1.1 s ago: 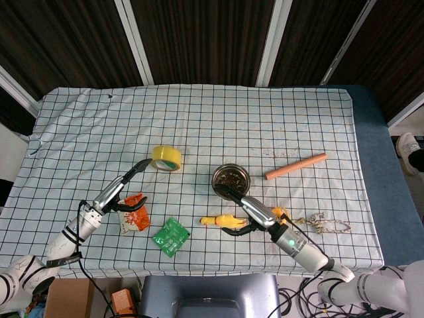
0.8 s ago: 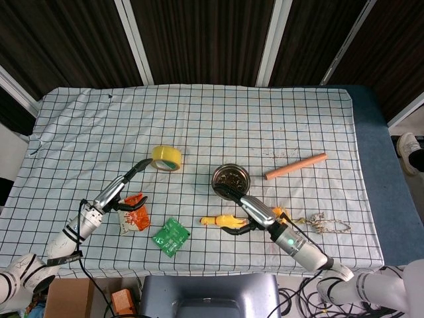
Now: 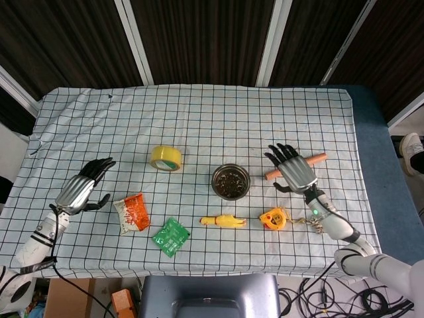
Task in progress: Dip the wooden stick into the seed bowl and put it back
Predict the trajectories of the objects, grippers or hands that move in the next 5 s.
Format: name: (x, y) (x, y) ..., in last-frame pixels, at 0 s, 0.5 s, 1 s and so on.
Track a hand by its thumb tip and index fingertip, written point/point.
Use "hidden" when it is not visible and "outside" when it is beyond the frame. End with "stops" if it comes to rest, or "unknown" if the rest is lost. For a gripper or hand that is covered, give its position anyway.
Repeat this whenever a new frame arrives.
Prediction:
wooden stick: (295, 166) (295, 166) (295, 166) (296, 168) (291, 166) (284, 154) (292, 155) (303, 160) (312, 168) (308, 164) (302, 161)
left robot hand: (109, 195)/(115, 162) (68, 207)/(74, 176) (68, 217)/(76, 187) (68, 217)/(75, 187) (63, 220)/(69, 189) (66, 224)/(72, 193) (69, 225)/(75, 195) (71, 226)/(78, 195) (71, 225)/(77, 195) (69, 225)/(75, 195) (66, 225)/(72, 194)
right robot hand: (274, 184)/(265, 154) (298, 174)/(293, 156) (285, 178)/(280, 163) (280, 178)/(278, 168) (276, 172)/(274, 164) (277, 152)/(280, 139) (293, 147)/(294, 141) (306, 152)/(301, 149) (309, 158)/(301, 157) (305, 155)/(297, 155) (298, 156)/(295, 160)

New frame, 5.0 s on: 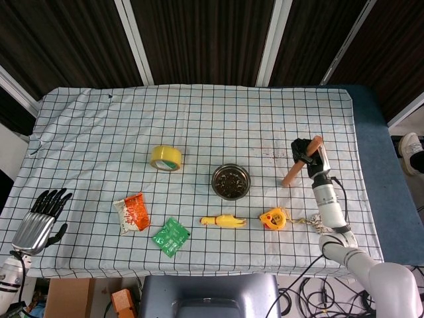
wooden stick: (302, 161) (280, 158) (235, 167) (227, 174) (226, 170) (228, 172) (235, 165) (262, 153) (309, 163) (301, 174) (299, 174)
left robot hand: (66, 225)/(72, 194) (63, 224)/(68, 193) (58, 224)/(63, 193) (54, 223)/(58, 192) (54, 222)/(58, 192) (54, 223)/(58, 192) (54, 222)/(58, 191) (58, 223)/(63, 193) (66, 225)/(72, 195) (66, 226)/(72, 196) (63, 228)/(69, 197)
right robot hand: (298, 156)/(295, 160) (276, 158)/(273, 161) (225, 168)/(223, 166) (215, 175)/(212, 172) (215, 173)/(212, 169) (217, 174)/(215, 170) (224, 169)/(222, 164) (246, 164)/(244, 155) (284, 171)/(283, 162) (277, 181)/(277, 172) (275, 181)/(275, 166)

